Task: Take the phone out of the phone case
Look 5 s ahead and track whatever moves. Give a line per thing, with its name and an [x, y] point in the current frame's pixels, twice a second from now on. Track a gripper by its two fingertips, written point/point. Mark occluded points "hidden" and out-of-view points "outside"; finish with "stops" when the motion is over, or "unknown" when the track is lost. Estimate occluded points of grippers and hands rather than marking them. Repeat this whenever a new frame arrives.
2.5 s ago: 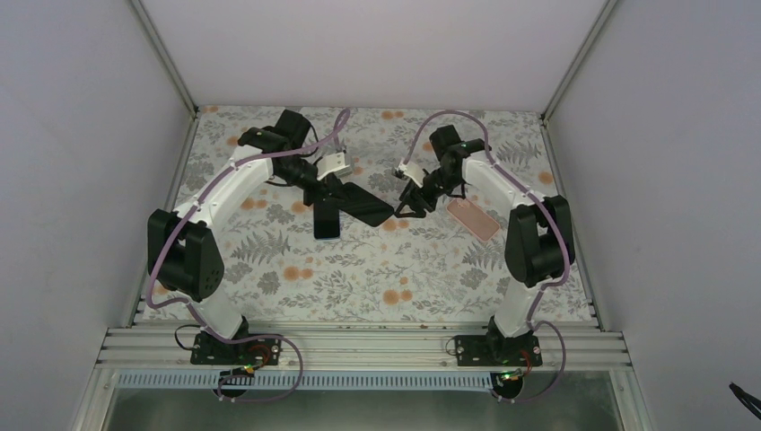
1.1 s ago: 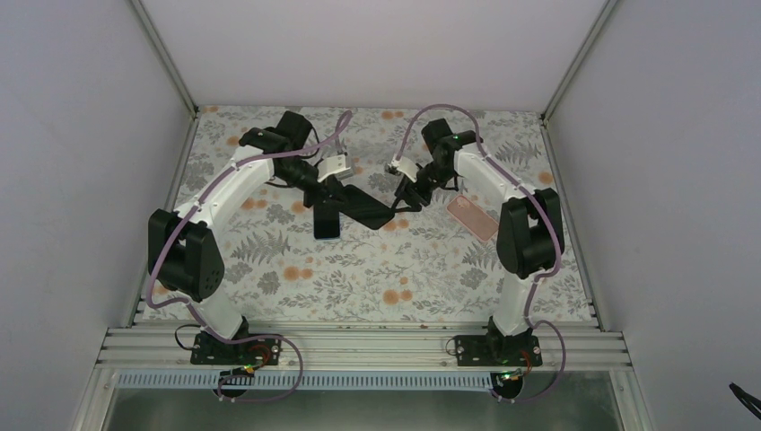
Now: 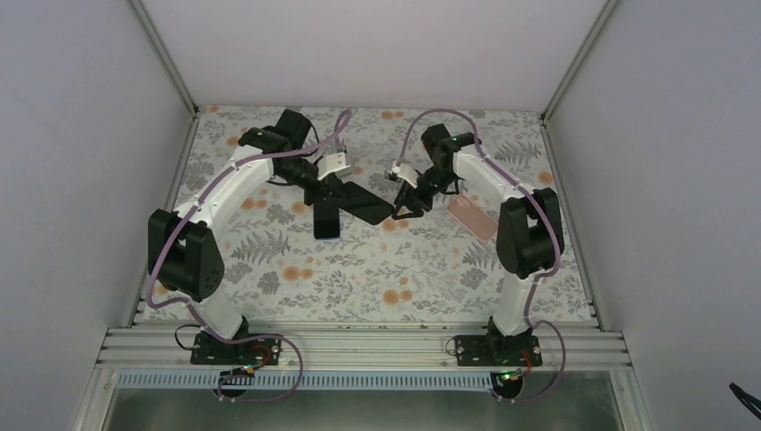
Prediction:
black phone with magenta edge: [363, 202] [360, 202] [370, 219] [367, 213] stops
black phone case: [363, 202] [360, 202] [370, 219] [367, 213] stops
robot's right gripper: [393, 217]/[396, 205] [391, 216]/[394, 204] [388, 202]/[391, 189] [400, 226]/[402, 212] stops

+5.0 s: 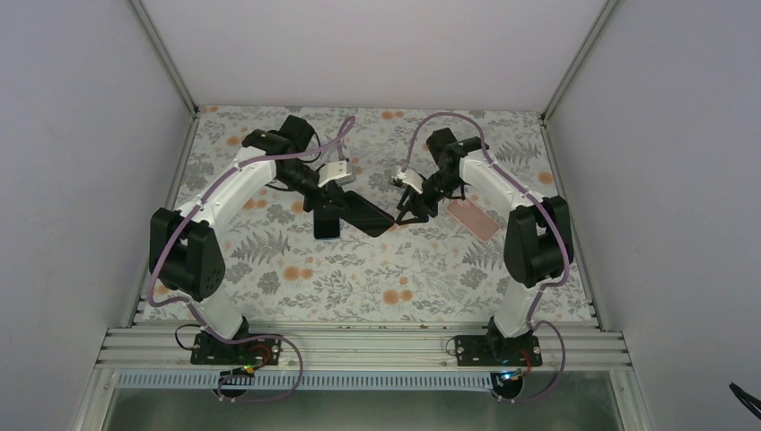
black phone with magenta edge: [365, 213] [366, 213] [365, 211] [361, 208] [360, 198] [356, 177] [348, 176] [345, 171] [351, 170] [376, 141] [387, 121]
black phone case: [365, 213] [366, 213] [365, 211] [361, 208] [360, 198] [356, 177] [348, 176] [345, 171] [351, 170] [376, 141] [387, 121]
robot's left gripper: [349, 207]/[349, 209] [350, 206]/[350, 209] [350, 205]/[350, 207] [347, 201]/[347, 204] [346, 190]/[346, 192] [343, 164]/[344, 167] [342, 161]/[343, 163] [348, 151]/[349, 154] [358, 109]/[364, 134] [348, 100]/[359, 138] [376, 116]/[390, 152]
robot's right gripper: [398, 222]/[400, 209] [398, 223]/[400, 210] [396, 219]/[399, 206] [389, 213]/[394, 200] [379, 205]/[384, 186] [366, 176]/[369, 156] [358, 183]/[358, 169] [358, 182]/[358, 180] [367, 181]/[367, 180] [396, 148]/[396, 147] [401, 126]/[402, 126]

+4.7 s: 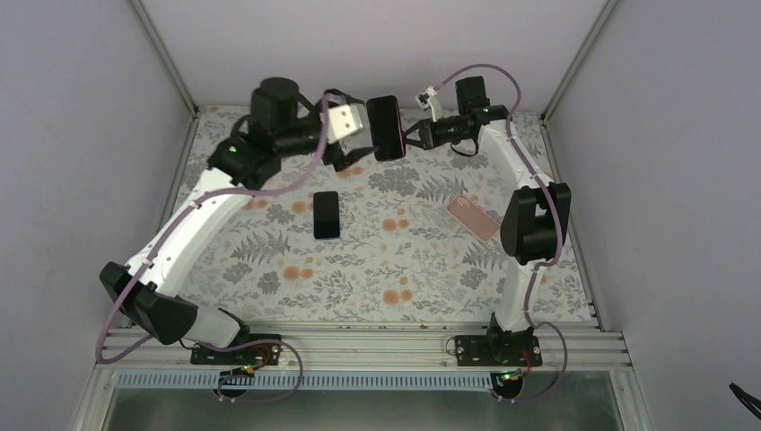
black phone with magenta edge: [386, 129] [388, 115] [390, 110] [391, 108] [391, 107] [391, 106] [391, 107] [387, 105] stops
black phone case: [386, 129] [388, 115] [390, 110] [391, 108] [391, 107] [391, 106] [391, 107] [387, 105] stops
robot's left gripper: [362, 104]/[376, 147] [381, 117]/[395, 151] [393, 127]/[406, 158] [386, 111]/[403, 139] [386, 111]/[403, 139] [390, 111]/[407, 139] [390, 112]/[407, 138] [384, 110]/[404, 135] [375, 109]/[395, 132] [381, 110]/[395, 127] [382, 115]/[392, 125]
robot's right gripper: [400, 138]/[401, 138] [402, 124]/[403, 124] [406, 116]/[407, 116] [406, 122]/[407, 121] [406, 118]/[407, 118] [406, 119]/[407, 118] [405, 118]/[406, 118] [405, 116]/[406, 116] [398, 116]/[398, 115] [394, 119]/[394, 118] [393, 125]/[394, 124]

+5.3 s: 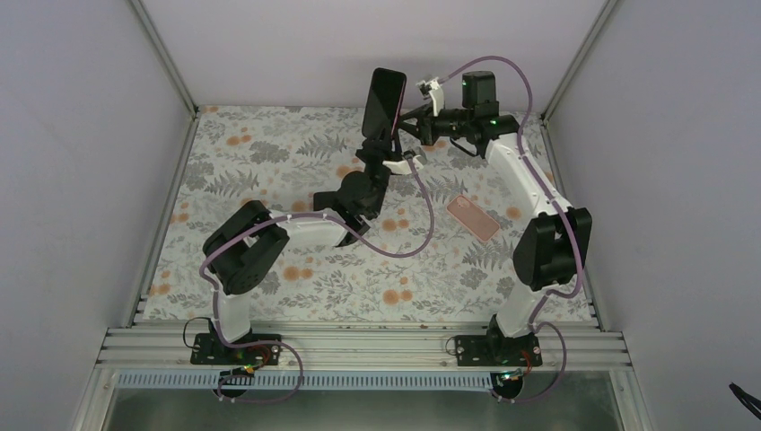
black phone with magenta edge: [384, 104] [386, 101] [378, 90] [384, 94] [389, 99] [390, 97] [392, 98] [401, 110] [404, 112] stops
black phone case: [384, 104] [386, 101] [378, 90] [384, 94] [389, 99] [390, 97] [392, 98] [401, 110] [404, 112] stops
robot's left gripper: [386, 119]/[392, 125] [368, 109]/[369, 110] [368, 108]/[369, 110] [378, 114]/[379, 115] [379, 114]/[381, 115] [381, 114]/[383, 115] [384, 115]/[385, 116] [395, 128]/[396, 129] [397, 126]/[398, 127] stops
robot's right gripper: [395, 125]/[395, 125] [394, 150]/[394, 150] [396, 149]/[399, 147] [398, 130]/[406, 123] [393, 125]/[400, 119] [392, 125]/[399, 118] [392, 122]/[399, 116] [395, 121]/[402, 116] [399, 131]/[405, 121] [404, 131]/[411, 120] [404, 133]/[412, 119]

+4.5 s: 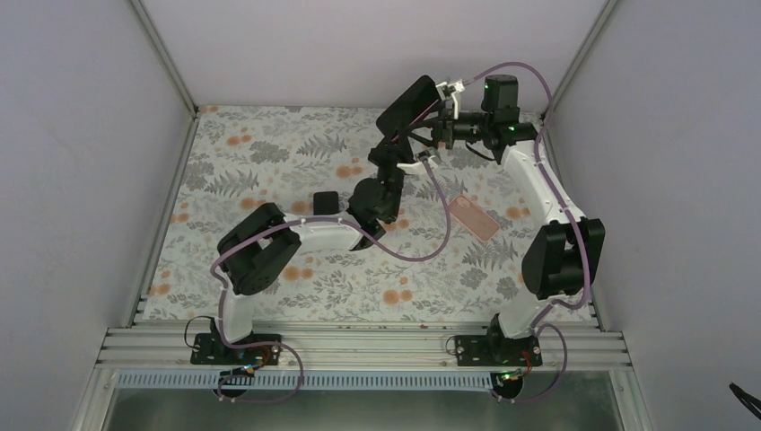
black phone with magenta edge: [408, 107] [407, 107] [405, 106] [404, 103] [406, 105] [406, 106] [423, 116] [394, 112] [320, 103] [280, 149] [275, 174]
black phone case: [408, 107] [407, 107] [405, 106] [404, 103] [406, 105] [406, 105] [385, 103] [356, 109] [337, 118] stops
robot's left gripper: [399, 122]/[401, 123] [398, 122]/[399, 123] [396, 121]/[397, 122] [394, 119]/[396, 120] [398, 122]/[399, 123] [397, 125]/[399, 126] [430, 145]/[432, 146] [408, 136]/[410, 137] [316, 114]/[317, 116] [270, 160]/[271, 162] [274, 181]/[275, 184]
robot's right gripper: [404, 131]/[412, 120] [404, 133]/[412, 119] [406, 135]/[412, 123] [407, 136]/[411, 124] [407, 130]/[412, 120] [408, 126]/[411, 120] [418, 105]/[422, 103] [425, 109]/[434, 106] [431, 131]/[449, 120] [428, 170]/[446, 156] [430, 178]/[448, 164]

